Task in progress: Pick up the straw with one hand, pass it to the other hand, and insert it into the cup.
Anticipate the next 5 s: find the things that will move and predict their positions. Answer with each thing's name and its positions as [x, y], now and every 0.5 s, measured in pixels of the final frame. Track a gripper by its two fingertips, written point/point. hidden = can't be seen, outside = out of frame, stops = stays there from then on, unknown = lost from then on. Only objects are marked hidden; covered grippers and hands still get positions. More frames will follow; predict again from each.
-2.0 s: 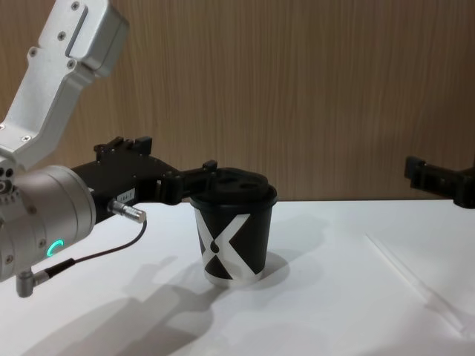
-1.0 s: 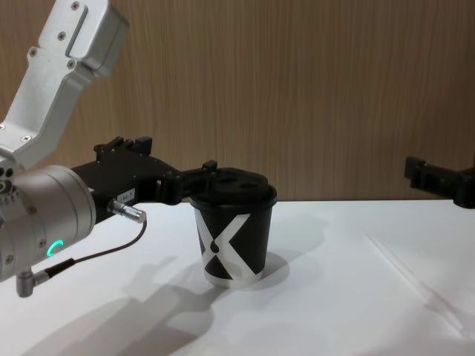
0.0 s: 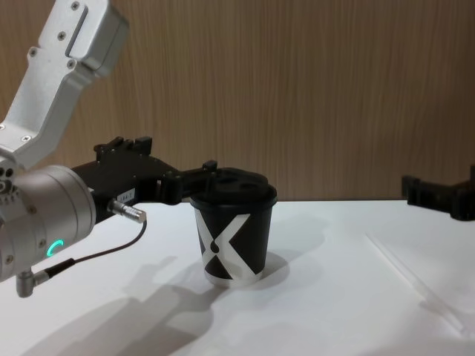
white straw: [416, 280] [416, 280] [416, 280] [416, 280] [416, 280] [416, 280] [409, 274] [407, 249] [400, 195] [390, 121] [367, 68]
right gripper: [405, 187]/[473, 176] [400, 226]/[467, 211] [403, 259]/[469, 242] [407, 274]/[466, 257] [411, 284]/[462, 269] [418, 288]/[449, 278] [428, 288]/[435, 285] [426, 263]/[433, 261] [417, 209]/[424, 207] [404, 135]/[410, 133] [379, 82]/[385, 79]

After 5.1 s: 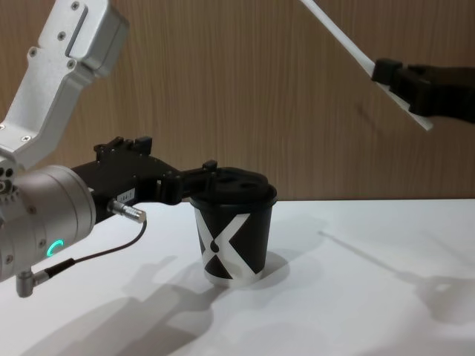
white straw: [361, 59] [330, 18] [301, 11] [286, 12] [282, 12] stops
left gripper: [214, 175]/[147, 146] [214, 175]/[147, 146] [214, 175]/[147, 146] [214, 172]/[148, 144] [217, 136]/[151, 121] [215, 74]/[151, 83] [210, 2]/[163, 41] [178, 11]/[152, 31] [200, 2]/[174, 21] [220, 0]/[197, 11] [238, 0]/[214, 10]
right gripper: [374, 72]/[379, 70] [339, 30]/[344, 27] [308, 20]/[313, 18] [291, 18]/[296, 16] [286, 17]/[291, 16] stops

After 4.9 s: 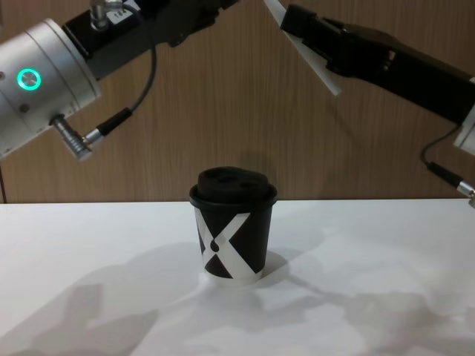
white straw: [280, 13] [280, 13] [280, 13] [277, 13] [270, 16] [261, 19] [239, 33] [219, 47] [211, 63] [213, 76] [217, 87]
left gripper: [237, 0]/[212, 11] [243, 0]/[222, 6] [250, 0]/[233, 1] [243, 0]/[236, 0] [237, 0]/[233, 0] [234, 0]/[230, 0] [226, 0]/[223, 0] [220, 0]/[216, 3] [215, 23]/[212, 25] [218, 38]/[215, 41] [224, 50]/[220, 53]
right gripper: [284, 17]/[289, 16] [284, 17]/[289, 16] [284, 17]/[289, 16] [284, 17]/[289, 16] [281, 16]/[290, 16] [266, 13]/[295, 15] [257, 13]/[304, 16] stops

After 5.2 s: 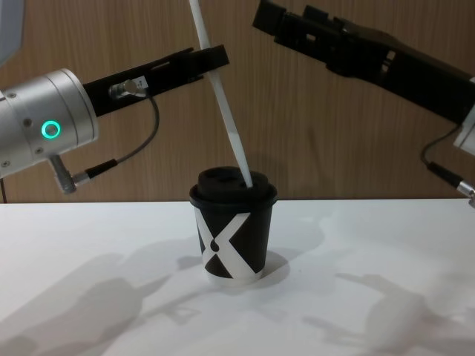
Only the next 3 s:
white straw: [219, 90] [227, 99] [237, 123] [247, 146] [252, 160] stops
left gripper: [226, 54]/[223, 56] [236, 65]/[232, 67] [249, 77]/[231, 80] [263, 90]/[230, 94] [269, 98]/[222, 102] [261, 96]/[206, 101] [255, 94]/[199, 100]
right gripper: [256, 13]/[305, 17] [256, 13]/[305, 17] [256, 13]/[305, 17] [256, 13]/[305, 17] [260, 15]/[309, 19] [277, 30]/[326, 33] [295, 47]/[343, 49]

